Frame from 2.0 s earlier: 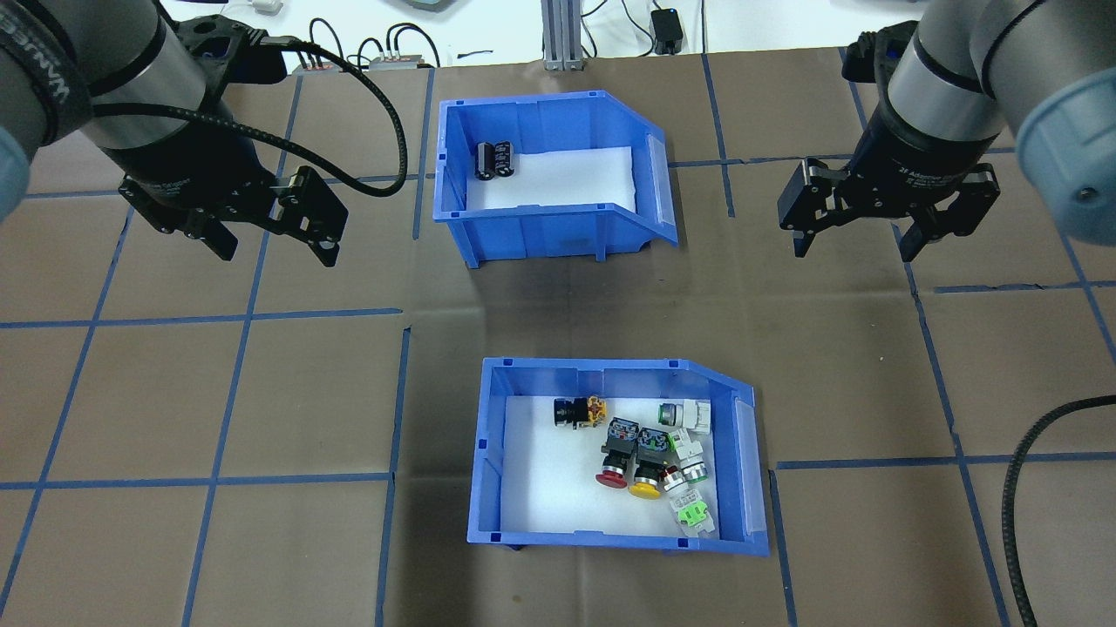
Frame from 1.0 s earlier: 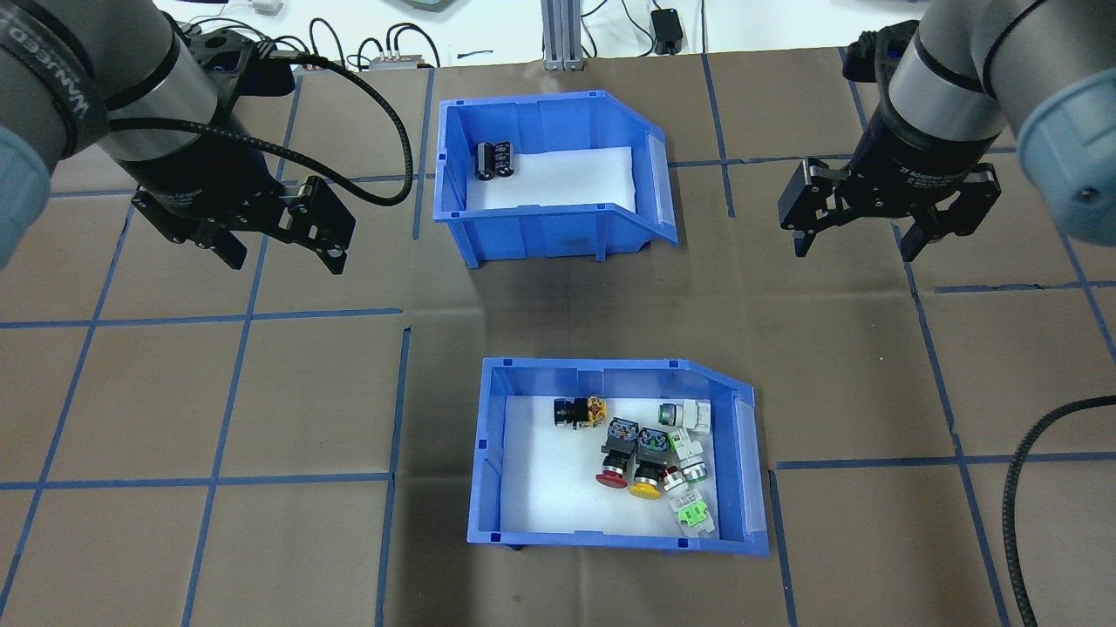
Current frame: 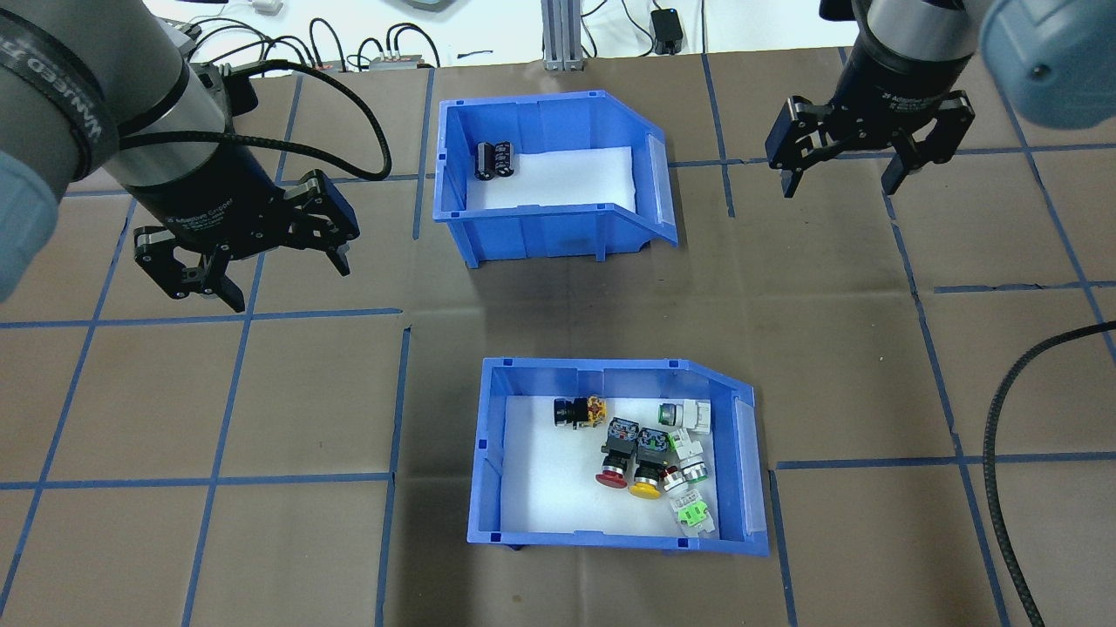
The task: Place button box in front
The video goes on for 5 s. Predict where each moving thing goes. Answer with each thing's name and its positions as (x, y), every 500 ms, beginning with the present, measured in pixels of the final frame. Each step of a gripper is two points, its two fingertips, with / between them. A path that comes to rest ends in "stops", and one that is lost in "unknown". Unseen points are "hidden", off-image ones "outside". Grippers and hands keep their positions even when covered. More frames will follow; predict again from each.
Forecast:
blue bin with push buttons: (617, 455) (617, 455) (617, 455) (617, 455) (617, 455) (617, 455) (617, 455) (617, 455) (617, 455) (617, 453) (613, 422)
blue bin with black capacitors: (553, 178) (553, 178) (553, 178) (553, 178) (553, 178) (553, 178) (553, 178) (553, 178) (555, 175) (593, 149) (700, 108)
robot's left gripper: (245, 301)/(341, 268) (269, 356)/(355, 296) (350, 484)/(406, 396) (438, 570)/(472, 473) (497, 581)/(513, 485) (552, 582)/(558, 488) (573, 572)/(576, 482) (574, 571)/(576, 485) (570, 568)/(572, 494) (576, 537)/(577, 517) (586, 502)/(586, 502)
robot's right gripper: (789, 190)/(882, 187) (757, 171)/(829, 140) (693, 137)/(740, 88) (608, 132)/(638, 77) (524, 186)/(542, 132) (505, 236)/(515, 183) (516, 260)/(523, 208) (523, 243)/(525, 221) (534, 225)/(534, 223) (566, 192)/(566, 191) (688, 147)/(688, 147)

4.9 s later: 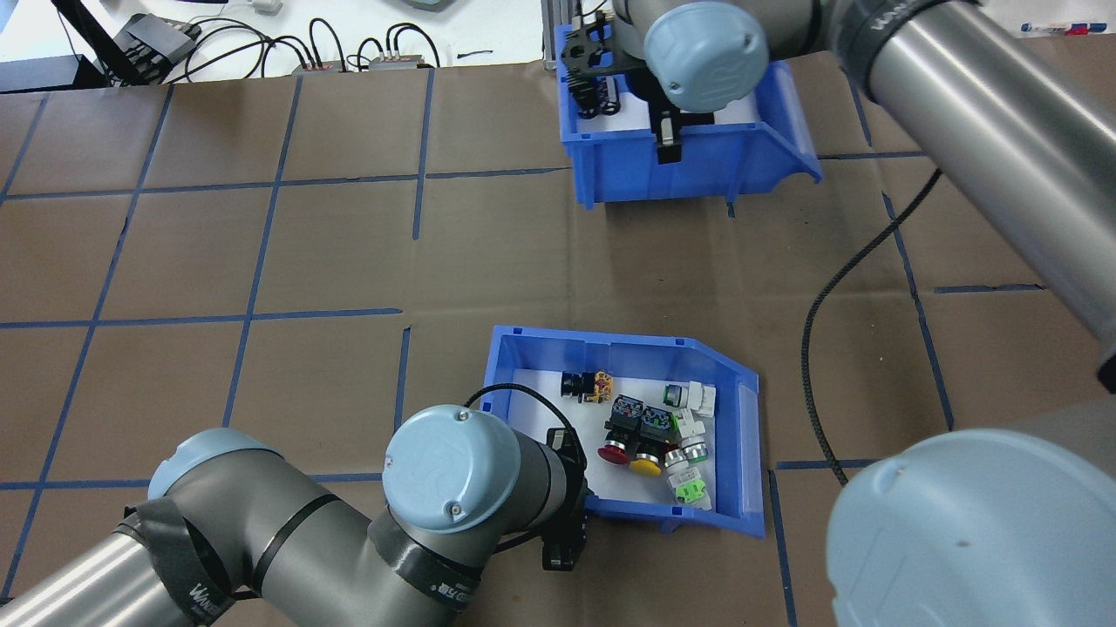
blue bin with push buttons: (621, 428) (549, 371) (478, 289) (478, 193) (528, 148) (572, 166) (565, 179) stops
blue bin with black capacitors: (685, 110) (826, 98) (928, 122) (969, 176) (979, 207) (976, 215) (963, 229) (933, 264) (834, 316) (764, 355) (702, 374)
robot's left gripper: (585, 507)/(585, 507) (535, 444)/(535, 444) (426, 348)/(426, 348) (427, 233)/(427, 233) (507, 180)/(507, 176) (547, 207)/(544, 141) (534, 200)/(539, 131) (397, 202)/(441, 135) (286, 227)/(368, 190) (239, 240)/(331, 242) (186, 253)/(280, 261)
robot's right gripper: (671, 150)/(671, 150) (832, 130)/(832, 130) (938, 162)/(938, 162) (988, 243)/(988, 242) (1007, 269)/(1007, 268) (1002, 276)/(1002, 275) (991, 287)/(991, 285) (961, 327)/(960, 325) (851, 379)/(851, 377) (760, 428)/(760, 427) (685, 451)/(685, 449)

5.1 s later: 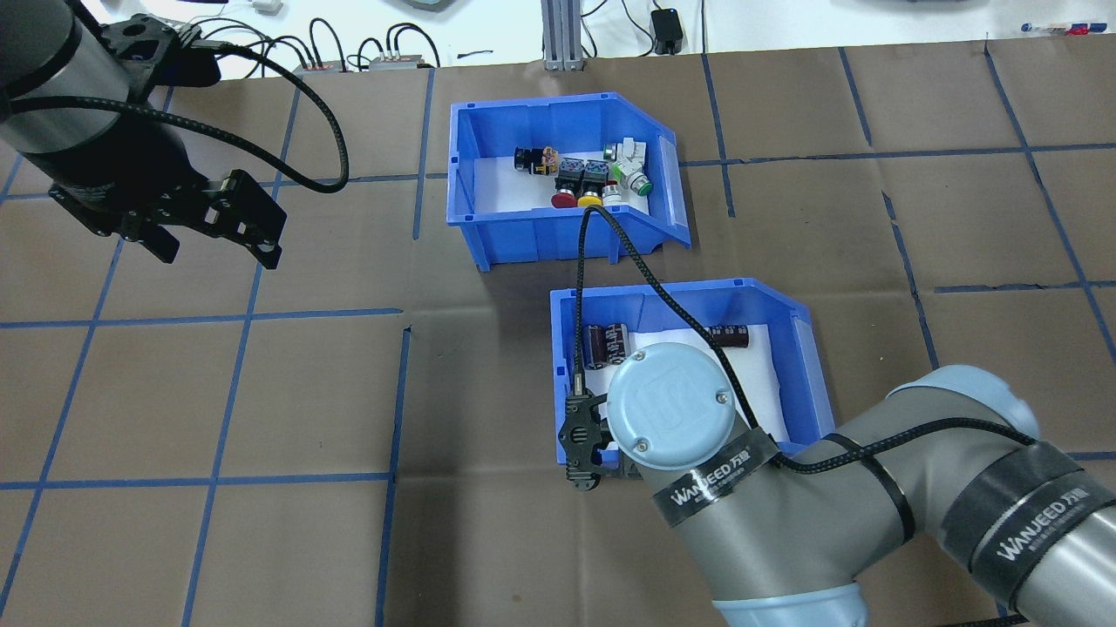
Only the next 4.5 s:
blue bin with black capacitors: (691, 376) (660, 381) (640, 384) stops
robot's right gripper: (676, 454)/(676, 452) (645, 464)/(645, 462) (619, 463)/(619, 455) (608, 503)/(608, 423) (610, 483)/(613, 403) (673, 397)/(695, 318) (768, 280)/(831, 223) (792, 225)/(880, 210) (789, 201)/(882, 202) (792, 199)/(886, 200)

